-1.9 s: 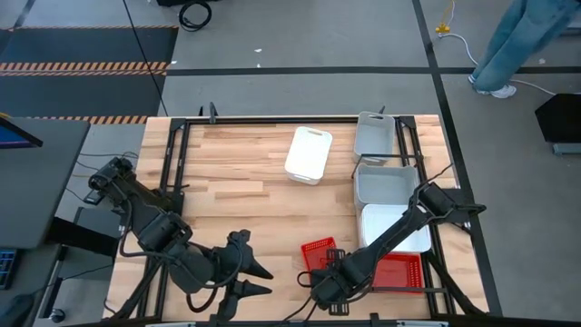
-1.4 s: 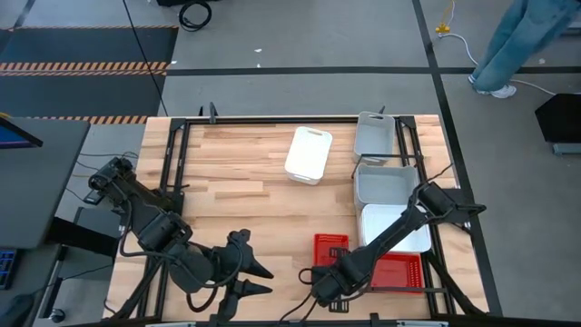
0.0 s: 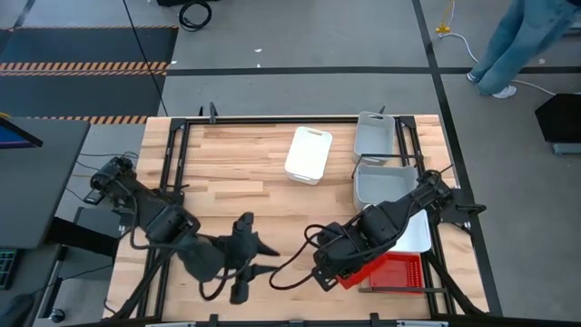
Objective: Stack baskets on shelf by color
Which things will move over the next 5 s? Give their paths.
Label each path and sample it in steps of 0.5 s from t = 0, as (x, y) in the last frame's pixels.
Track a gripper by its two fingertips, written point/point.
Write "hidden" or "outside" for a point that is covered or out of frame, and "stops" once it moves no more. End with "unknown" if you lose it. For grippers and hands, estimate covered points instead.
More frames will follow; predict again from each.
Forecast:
red basket: (359, 263) (377, 275) (395, 288) (406, 268) (408, 260) (402, 261) (399, 263) stops
robot's left gripper: (280, 256)/(279, 269) (292, 231)/(292, 243) (278, 239)/(274, 250) (284, 232)/(281, 244) stops
robot's right gripper: (340, 274)/(341, 274) (351, 287)/(351, 287) (366, 296)/(367, 296) (380, 273)/(381, 273) (389, 263)/(390, 263) (385, 269)/(387, 269) (379, 271)/(389, 269) (374, 271)/(385, 269) (376, 270)/(386, 268) stops

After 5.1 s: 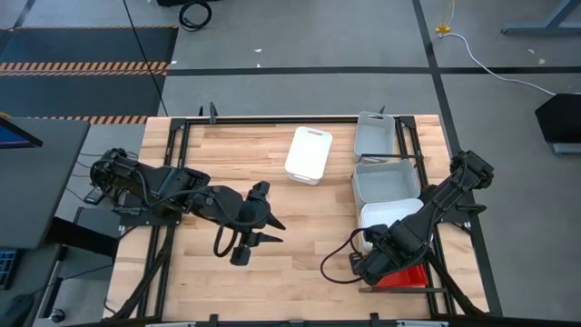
robot's left gripper: (285, 229)/(283, 241) (285, 230)/(283, 241) (285, 230)/(282, 241) (285, 229)/(282, 241) (284, 229)/(281, 241) (282, 229)/(279, 241) (279, 230)/(275, 241) (275, 236)/(271, 247) (277, 234)/(273, 245) (281, 227)/(279, 238) (281, 228)/(280, 238)
robot's right gripper: (380, 270)/(381, 269) (380, 273)/(381, 273) (384, 271)/(384, 271) (388, 272)/(390, 271) (377, 278)/(385, 277) (383, 278)/(384, 278) (383, 275)/(385, 274) (372, 276)/(381, 274) (377, 256)/(388, 253) (366, 241)/(376, 239) (353, 232)/(363, 230)

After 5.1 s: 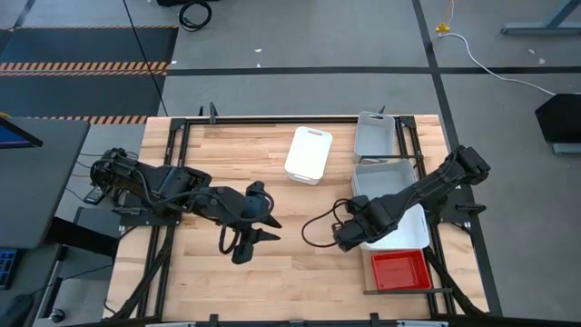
gray basket: (374, 138) (374, 138) (374, 138) (374, 138) (374, 138) (374, 138) (375, 137) (375, 137) (376, 136) (379, 105) (352, 89)
robot's left gripper: (281, 228)/(280, 239) (280, 185)/(281, 195) (285, 179)/(285, 187) (292, 160)/(292, 168) (297, 164)/(297, 171) (298, 168)/(299, 174) (299, 164)/(301, 170) (297, 162)/(299, 168) (297, 162)/(299, 168) (301, 163)/(303, 170) (302, 165)/(303, 172)
robot's right gripper: (354, 232)/(363, 229) (353, 208)/(362, 206) (361, 164)/(368, 158) (359, 139)/(366, 135) (361, 137)/(368, 132) (361, 149)/(366, 144) (354, 152)/(360, 148) (354, 155)/(359, 151) (357, 152)/(358, 152) (361, 123)/(361, 123) (362, 122)/(362, 122)

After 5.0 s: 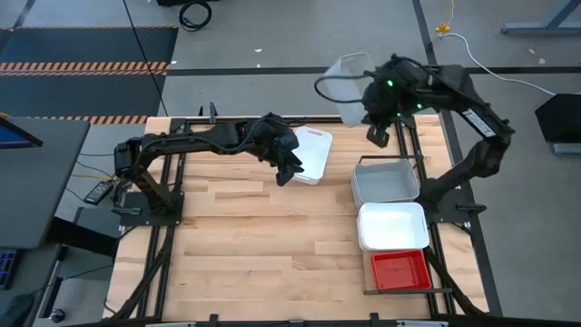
gray basket: (352, 89) (367, 126) (374, 163) (383, 170) (388, 178) stops
robot's left gripper: (302, 165)/(303, 172) (304, 181)/(305, 187) (306, 197)/(307, 204) (295, 203)/(293, 211) (286, 206)/(283, 214) (280, 206)/(277, 214) (278, 208)/(274, 216) (278, 208)/(274, 216) (278, 207)/(275, 215) (279, 199)/(279, 206) (282, 208)/(283, 215)
robot's right gripper: (362, 122)/(362, 122) (356, 138)/(356, 137) (354, 167)/(354, 167) (355, 167)/(355, 167) (356, 174)/(356, 174) (366, 179)/(366, 180) (370, 163)/(372, 165) (366, 160)/(369, 161) (371, 179)/(373, 177) (381, 182)/(382, 172) (388, 196)/(388, 184)

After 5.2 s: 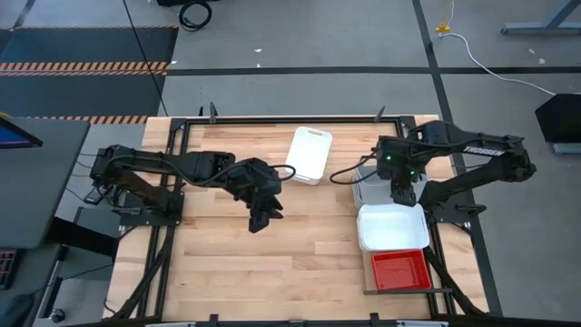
robot's left gripper: (282, 210)/(282, 217) (282, 210)/(282, 217) (282, 210)/(282, 218) (282, 210)/(282, 217) (282, 210)/(282, 218) (283, 209)/(283, 217) (282, 213)/(282, 221) (284, 200)/(286, 208) (286, 197)/(287, 205) (289, 187)/(290, 195) (290, 186)/(291, 194)

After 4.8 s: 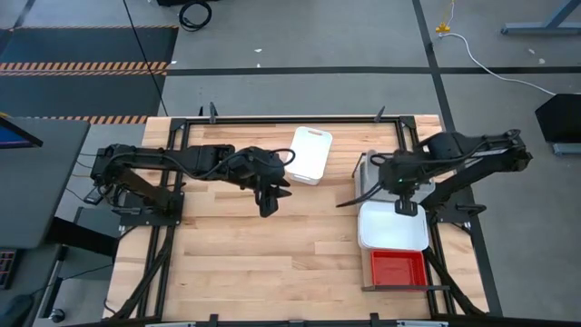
white basket: (309, 155) (309, 155) (309, 155) (309, 155) (309, 155) (309, 155) (309, 155) (309, 155) (306, 156) (310, 161) (336, 188)
robot's left gripper: (290, 186)/(291, 194) (290, 187)/(291, 196) (290, 187)/(291, 195) (291, 173)/(293, 181) (289, 161)/(291, 169) (295, 148)/(297, 160) (294, 165)/(294, 177) (296, 170)/(296, 182) (297, 179)/(298, 180) (299, 185)/(299, 186) (306, 210)/(306, 210)
robot's right gripper: (390, 192)/(390, 192) (387, 200)/(387, 198) (382, 203)/(382, 196) (375, 196)/(377, 189) (341, 170)/(345, 165) (321, 148)/(326, 144) (313, 147)/(315, 143) (319, 146)/(320, 142) (320, 155)/(321, 152) (353, 132)/(352, 129) (370, 137)/(374, 134)

